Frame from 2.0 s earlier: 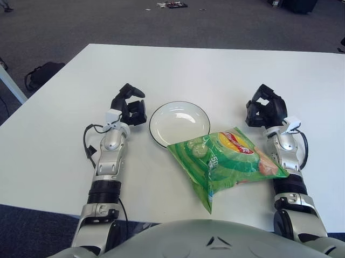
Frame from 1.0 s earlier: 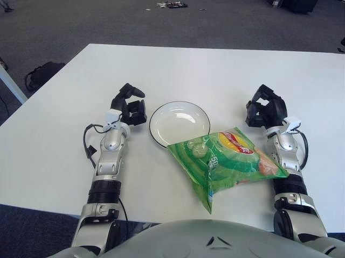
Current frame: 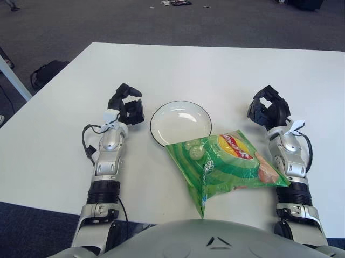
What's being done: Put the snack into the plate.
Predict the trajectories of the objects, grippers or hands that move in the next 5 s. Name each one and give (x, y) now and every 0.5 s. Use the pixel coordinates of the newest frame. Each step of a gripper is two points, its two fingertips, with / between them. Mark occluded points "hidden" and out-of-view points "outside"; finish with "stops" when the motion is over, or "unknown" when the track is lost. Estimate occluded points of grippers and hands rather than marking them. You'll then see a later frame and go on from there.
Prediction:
left gripper: (140, 99)/(142, 96) (139, 93)/(140, 89) (139, 86)/(140, 83) (136, 83)/(137, 81) (135, 81)/(137, 78) (135, 80)/(136, 77) (135, 80)/(137, 77) (136, 80)/(137, 77) (137, 80)/(138, 77) (139, 80)/(140, 77) (139, 81)/(140, 78)
right gripper: (255, 99)/(254, 98) (256, 89)/(256, 87) (257, 73)/(260, 62) (270, 66)/(272, 45) (266, 73)/(269, 48) (268, 92)/(264, 60) (266, 119)/(253, 80) (269, 132)/(245, 89) (280, 144)/(250, 91) (267, 147)/(236, 96) (238, 150)/(201, 106)

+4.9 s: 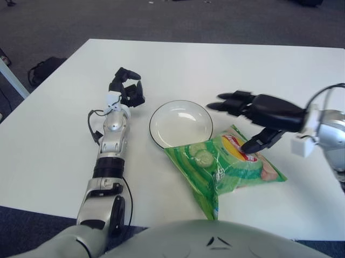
left gripper: (140, 81)/(141, 78) (139, 82)/(140, 79) (139, 82)/(140, 80) (139, 83)/(140, 80) (139, 84)/(140, 82) (139, 78)/(140, 76) (139, 68)/(140, 65) (140, 62)/(141, 59) (141, 58)/(142, 56) (143, 55)/(143, 53) (143, 53)/(143, 51)
right gripper: (241, 149)/(206, 106) (231, 149)/(193, 105) (227, 142)/(195, 100) (222, 136)/(196, 95) (221, 136)/(197, 98) (224, 134)/(198, 97) (228, 126)/(203, 88) (229, 124)/(200, 83) (230, 124)/(200, 81) (233, 123)/(203, 82) (234, 115)/(205, 76)

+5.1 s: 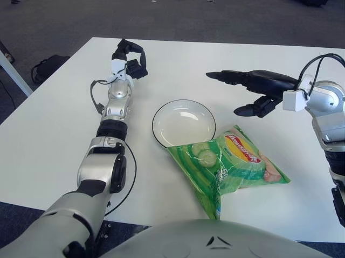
green chip bag: (225, 165) (225, 165) (225, 165) (225, 165) (225, 165) (225, 165) (225, 165) (225, 165) (226, 163) (231, 161) (240, 159)
left gripper: (143, 52)/(143, 50) (142, 51)/(142, 49) (142, 51)/(142, 49) (141, 50)/(141, 47) (141, 48)/(141, 46) (140, 46)/(140, 44) (140, 47)/(140, 45) (139, 47)/(139, 45) (136, 46)/(137, 44) (134, 46)/(134, 45) (131, 46)/(131, 45)
right gripper: (234, 112)/(206, 74) (241, 125)/(197, 95) (248, 135)/(198, 107) (254, 144)/(199, 115) (258, 151)/(201, 124) (263, 157)/(205, 133) (264, 163)/(207, 137) (261, 163)/(208, 136) (254, 157)/(220, 135) (254, 152)/(231, 133) (261, 146)/(238, 130)

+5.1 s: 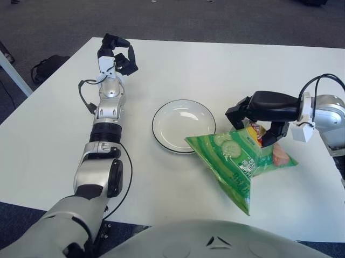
green chip bag: (242, 158) (250, 143) (256, 128) (253, 115) (249, 103) (247, 99) (248, 94) (247, 94) (244, 99) (240, 103) (240, 103)
left gripper: (131, 46)/(130, 45) (130, 47)/(128, 45) (128, 48)/(127, 46) (128, 50)/(127, 48) (126, 52)/(125, 50) (125, 52)/(124, 50) (125, 54)/(124, 51) (125, 54)/(124, 52) (124, 55)/(123, 53) stops
right gripper: (263, 145)/(240, 130) (268, 130)/(248, 118) (273, 116)/(255, 106) (270, 106)/(256, 96) (267, 97)/(257, 85) (265, 93)/(256, 81) (265, 87)/(257, 74) (265, 86)/(254, 64) (265, 87)/(248, 53) (264, 89)/(243, 41) (260, 89)/(241, 39)

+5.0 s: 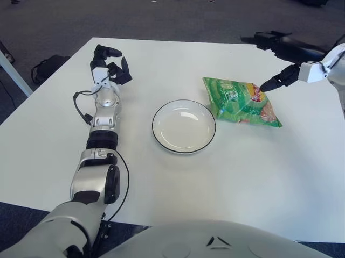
green chip bag: (240, 103) (240, 103) (241, 102) (239, 102) (239, 101) (240, 99) (241, 98) (244, 95) (241, 84) (229, 73) (211, 70)
left gripper: (123, 57)/(122, 54) (123, 58)/(122, 55) (123, 59)/(121, 56) (123, 59)/(121, 56) (122, 59)/(120, 56) (121, 60)/(120, 57) (120, 60)/(119, 57) (120, 60)/(119, 58) (122, 62)/(120, 59) (126, 65)/(125, 62) (135, 70)/(134, 67)
right gripper: (260, 89)/(241, 39) (247, 101)/(230, 59) (241, 102)/(223, 67) (233, 104)/(217, 75) (230, 105)/(218, 78) (231, 103)/(223, 78) (231, 102)/(228, 78) (235, 99)/(233, 76) (234, 89)/(233, 63) (225, 79)/(223, 50) (209, 78)/(202, 50)

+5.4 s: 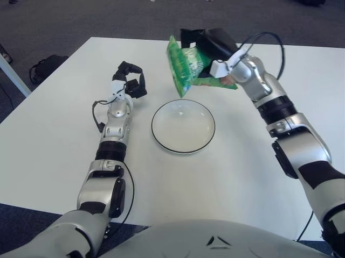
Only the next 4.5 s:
green chip bag: (197, 67) (188, 87) (183, 102) (190, 114) (188, 126) stops
left gripper: (142, 74)/(142, 71) (148, 77)/(149, 75) (151, 82)/(151, 79) (154, 85)/(154, 82) (154, 84)/(153, 81) (156, 81)/(153, 74) (155, 82)/(154, 76) (155, 83)/(155, 79) (155, 84)/(155, 82) (150, 86)/(151, 83)
right gripper: (197, 76)/(185, 49) (194, 94)/(174, 71) (193, 106)/(168, 87) (200, 117)/(170, 102) (195, 127)/(167, 112) (202, 128)/(158, 108) (212, 118)/(169, 91) (223, 107)/(181, 75) (233, 97)/(192, 58) (244, 91)/(208, 48)

